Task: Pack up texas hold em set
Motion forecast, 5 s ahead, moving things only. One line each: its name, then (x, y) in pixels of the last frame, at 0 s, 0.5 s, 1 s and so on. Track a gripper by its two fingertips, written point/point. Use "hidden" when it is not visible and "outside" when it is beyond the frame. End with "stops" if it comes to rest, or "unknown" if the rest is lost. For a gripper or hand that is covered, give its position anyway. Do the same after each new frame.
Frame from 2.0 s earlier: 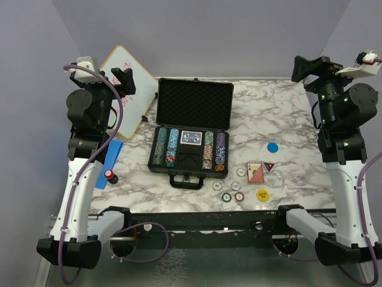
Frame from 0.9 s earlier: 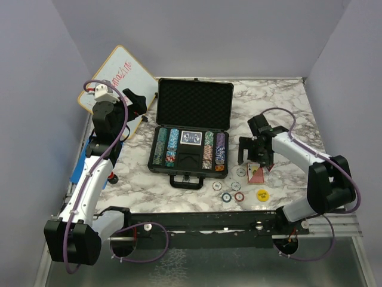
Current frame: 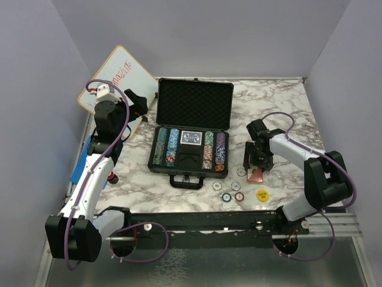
red card deck: (255, 172) (232, 143) (215, 149) (199, 155) (189, 160) stops
robot's left gripper: (127, 105)/(145, 98) (125, 108)/(143, 99) (116, 111)/(135, 101) (114, 111)/(134, 101) (118, 110)/(138, 102) (118, 110)/(138, 102) (121, 115)/(140, 106) (131, 127)/(149, 120) (137, 136)/(154, 128) (144, 150)/(160, 143) (144, 150)/(156, 144)
robot's right gripper: (248, 168)/(262, 170) (219, 140)/(233, 136) (182, 157)/(188, 146) (183, 162)/(186, 150) (183, 166)/(187, 149) (176, 157)/(186, 142) (177, 155)/(188, 145) (179, 156)/(188, 148) (179, 144)/(195, 135) (226, 142)/(243, 146) (225, 141)/(239, 145)

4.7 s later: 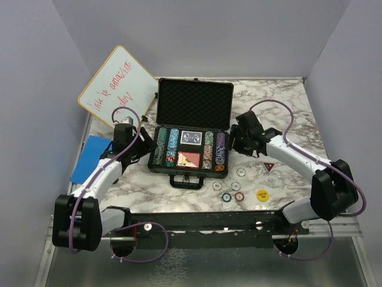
black poker case: (191, 129) (191, 129) (191, 129) (191, 129) (199, 124) (203, 121) stops
red card deck: (189, 160) (189, 160) (189, 160) (189, 160) (195, 153) (198, 149) stops
robot's left gripper: (146, 151)/(157, 144) (141, 151)/(154, 143) (140, 163)/(153, 154) (151, 159)/(152, 158) (158, 150)/(160, 149) (159, 146)/(162, 144) (145, 133)/(161, 126) (147, 130)/(165, 125) stops
robot's right gripper: (227, 147)/(239, 151) (226, 130)/(239, 134) (227, 120)/(233, 121) (228, 118)/(231, 119) (236, 102)/(239, 102) (233, 101)/(245, 102) (251, 131)/(270, 138) (260, 154)/(279, 162) (258, 160)/(276, 168) (259, 160)/(273, 167) (260, 159)/(271, 165)

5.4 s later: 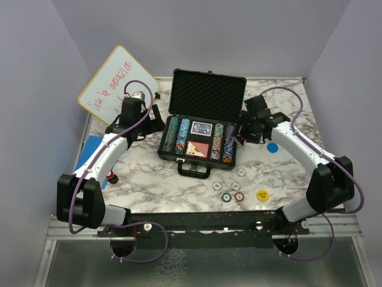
red and black triangular marker: (240, 141) (205, 133) (202, 127) stops
clear round dealer button: (274, 181) (274, 181) hidden hidden hidden hidden (274, 181) (273, 179) (271, 176) (270, 172) (251, 156)
robot's right gripper: (233, 136)/(245, 140) (198, 130)/(210, 131) (195, 125)/(207, 125) (193, 127)/(209, 127) (204, 117)/(222, 119) (263, 140)/(283, 152) (268, 172)/(285, 187) (266, 171)/(279, 184) (267, 171)/(277, 180) (265, 168)/(275, 177) (250, 145)/(260, 152)

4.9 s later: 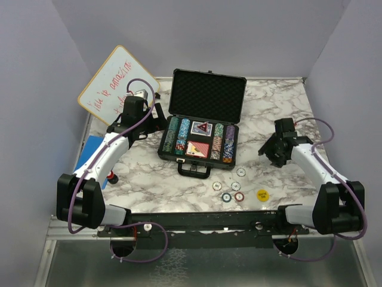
clear round dealer button: (265, 160) (214, 145) (196, 148) stops
yellow round button: (263, 195) (263, 195) (263, 195) (263, 195) (263, 195) (263, 195) (263, 195) (261, 194) (258, 189) (247, 173) (222, 149)
robot's right gripper: (260, 155)/(270, 163) (207, 141)/(220, 142) (189, 148)/(202, 145) (189, 151)/(206, 146) (218, 134)/(237, 137) (250, 173)/(270, 181) (250, 186)/(269, 197) (253, 187)/(267, 195) (254, 188)/(264, 193) (248, 167)/(258, 172) (225, 142)/(235, 146)

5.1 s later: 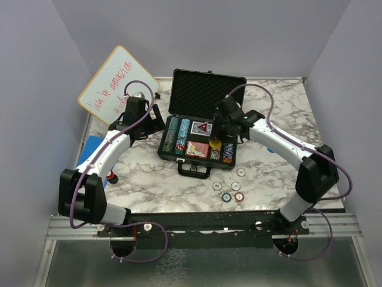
yellow round button: (215, 143) (196, 142) (197, 146) stops
blue round button: (273, 147) hidden hidden hidden (273, 147) (273, 147) (273, 147) (274, 147) (266, 142) (236, 128) (208, 125)
robot's left gripper: (146, 132)/(164, 125) (144, 130)/(163, 124) (144, 130)/(162, 124) (143, 130)/(162, 124) (152, 128)/(170, 125) (166, 122)/(183, 124) (150, 113)/(170, 113) (142, 113)/(163, 110) stops
robot's right gripper: (210, 139)/(221, 141) (191, 140)/(202, 139) (191, 145)/(202, 143) (189, 143)/(204, 141) (240, 119)/(260, 124) (263, 138)/(280, 146) (269, 140)/(284, 148) (269, 145)/(279, 151) (269, 145)/(277, 149) (235, 126)/(244, 128) (205, 123)/(215, 124)

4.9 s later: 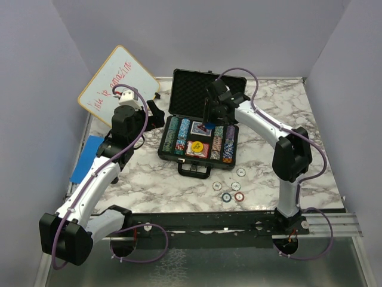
robot's right gripper: (205, 123)/(215, 124) (199, 125)/(209, 125) (196, 127)/(211, 127) (219, 131)/(235, 132) (218, 177)/(233, 172) (208, 191)/(219, 183) (208, 188)/(220, 179) (210, 187)/(222, 179) (211, 188)/(220, 182) stops

